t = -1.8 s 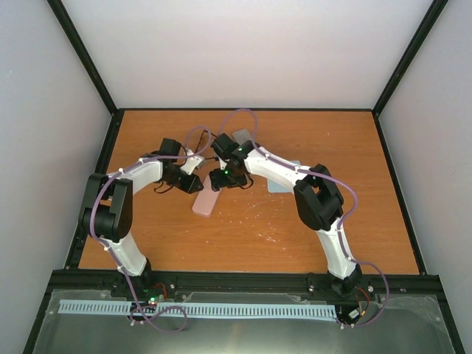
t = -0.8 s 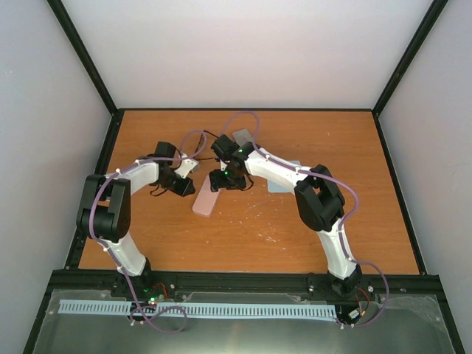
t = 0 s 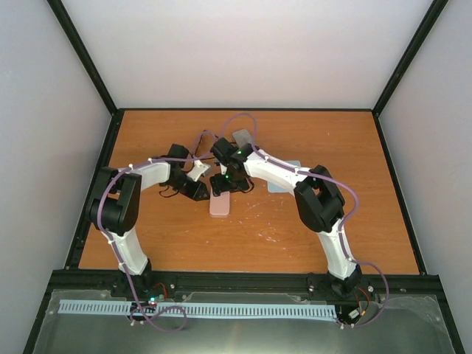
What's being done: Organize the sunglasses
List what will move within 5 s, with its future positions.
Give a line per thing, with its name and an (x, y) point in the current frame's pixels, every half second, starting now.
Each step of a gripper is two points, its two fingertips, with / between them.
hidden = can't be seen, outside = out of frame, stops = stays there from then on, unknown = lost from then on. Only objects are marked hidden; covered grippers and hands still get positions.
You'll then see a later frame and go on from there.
pink glasses case: (220, 196) (220, 196) (221, 196) (221, 196) (221, 196) (225, 189) (224, 187) (223, 187) (221, 187) (221, 187) (230, 192)
robot's left gripper: (205, 196)/(209, 198) (180, 176)/(188, 180) (179, 179)/(186, 183) (179, 182)/(187, 185) (180, 181)/(187, 185) (190, 178)/(198, 182) (201, 173)/(206, 175) (209, 176)/(213, 179) (209, 180)/(214, 183) (209, 184)/(214, 187) (203, 182)/(215, 189)
robot's right gripper: (214, 195)/(233, 190) (212, 197)/(233, 193) (209, 195)/(231, 190) (210, 197)/(232, 193) (211, 198)/(231, 194) (213, 191)/(231, 189) (217, 190)/(232, 191) (215, 186)/(230, 187) (213, 185)/(227, 186) (216, 180)/(226, 185) (232, 179)/(240, 184)

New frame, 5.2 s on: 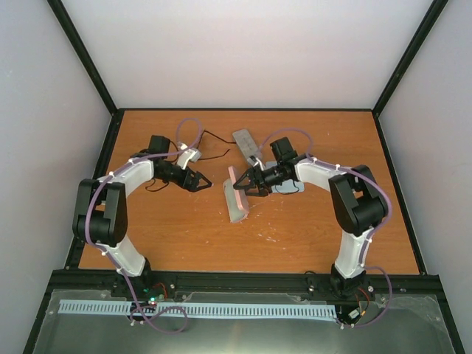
pink glasses case: (236, 195) (235, 202) (241, 201) (242, 201) (242, 201) (240, 198) (237, 189) (234, 188) (232, 198) (227, 191) (226, 185)
robot's left gripper: (197, 177)/(210, 185) (193, 179)/(207, 185) (193, 177)/(207, 183) (194, 178)/(207, 184) (194, 178)/(207, 184) (194, 178)/(208, 184) (194, 176)/(207, 182) (182, 151)/(195, 159) (176, 153)/(189, 160) stops
robot's right gripper: (234, 187)/(242, 193) (236, 193)/(242, 200) (237, 191)/(248, 200) (240, 193)/(257, 195) (247, 204)/(259, 203) (252, 204)/(255, 204) (248, 178)/(250, 177) (254, 174)/(256, 171) (240, 188)/(240, 185) (235, 181)/(235, 179) (232, 176)/(233, 171)

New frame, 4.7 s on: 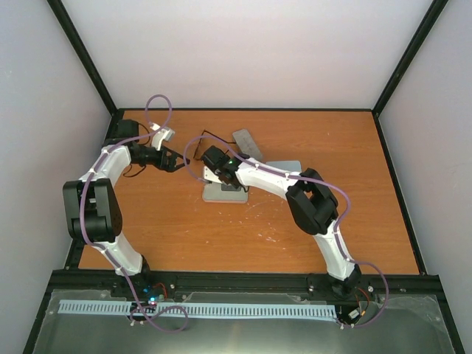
light blue cleaning cloth: (285, 176) (285, 176) (285, 176) (285, 176) (285, 176) (285, 176) (285, 176) (285, 176) (285, 182) (285, 193) (285, 199)
robot's left gripper: (175, 155)/(188, 162) (175, 154)/(188, 161) (175, 154)/(188, 161) (175, 148)/(188, 155) (217, 135)/(228, 145) (247, 142)/(258, 153) (245, 143)/(257, 153) (243, 146)/(254, 155) (237, 141)/(249, 150) (237, 142)/(248, 150) (242, 150)/(253, 160)
robot's right gripper: (233, 177)/(233, 174) (233, 176)/(233, 169) (233, 177)/(234, 166) (233, 170)/(237, 155) (290, 141)/(303, 139) (284, 178)/(287, 178) (281, 192)/(284, 192) (279, 187)/(283, 187) (280, 186)/(283, 186) (282, 199)/(285, 199) (280, 200)/(290, 200)

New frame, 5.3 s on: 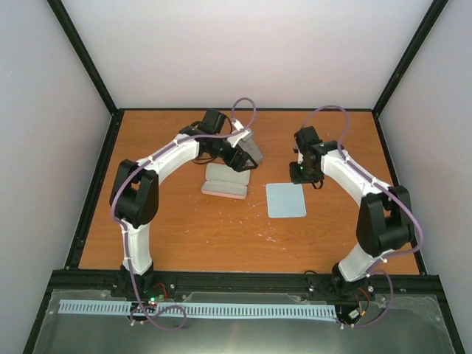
robot's left gripper: (245, 155)/(256, 166) (240, 159)/(252, 171) (240, 160)/(252, 171) (240, 160)/(252, 171) (240, 159)/(252, 171) (240, 159)/(252, 170) (242, 159)/(253, 170) (260, 184)/(267, 193) (265, 176)/(270, 184) (268, 183)/(272, 189) (270, 184)/(272, 188)
robot's right gripper: (294, 180)/(303, 179) (296, 187)/(304, 186) (296, 185)/(304, 184) (296, 184)/(304, 183) (297, 185)/(303, 184) (293, 187)/(297, 186) (296, 186)/(296, 186) stops

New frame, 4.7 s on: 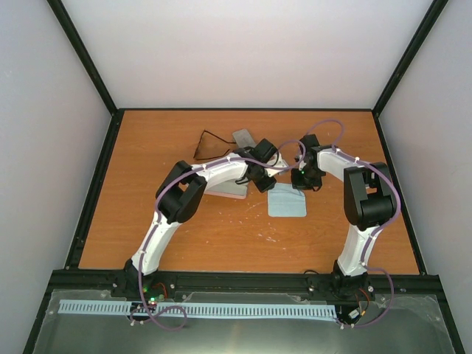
robot's left gripper: (269, 183)/(273, 188) (272, 186)/(272, 187) (273, 187)/(273, 187) (272, 186)/(272, 186) (273, 179)/(273, 179) (272, 177)/(272, 177) (270, 182)/(270, 182) (269, 191)/(269, 191) (271, 196)/(271, 196) (267, 207)/(267, 208) (262, 202)/(265, 207)
robot's right gripper: (298, 189)/(299, 189) (298, 188)/(298, 188) (298, 187)/(299, 187) (295, 183)/(295, 183) (294, 180)/(295, 180) (296, 178)/(296, 178) (297, 184)/(297, 184) (297, 195)/(297, 195) (293, 201)/(299, 202) (291, 195)/(302, 197) (293, 194)/(306, 196)

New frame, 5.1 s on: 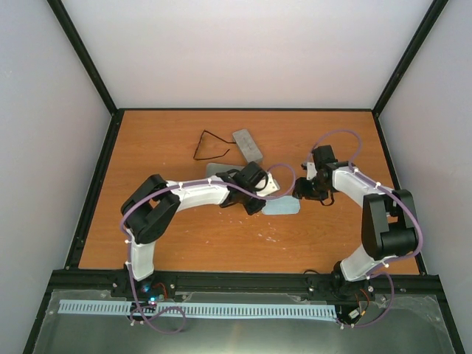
light blue cleaning cloth: (280, 205) (280, 205) (280, 204) (280, 204) (280, 204) (280, 204) (280, 204) (279, 204) (274, 203) (262, 197) (257, 188)
robot's left gripper: (260, 201)/(263, 205) (255, 174)/(258, 178) (257, 176)/(260, 180) (258, 178)/(263, 183) (259, 187)/(265, 195) (257, 198)/(260, 203) (259, 198)/(262, 203) (263, 202)/(264, 202) (260, 199)/(260, 199) (246, 190)/(246, 190) (241, 186)/(241, 186)
robot's right gripper: (293, 195)/(306, 196) (291, 202)/(303, 200) (290, 199)/(302, 196) (290, 195)/(293, 194) (291, 194)/(291, 194) (291, 194)/(291, 194) (291, 194)/(291, 194) (291, 194)/(291, 194) (288, 199)/(288, 199) (275, 189)/(275, 189) (264, 175)/(264, 175)

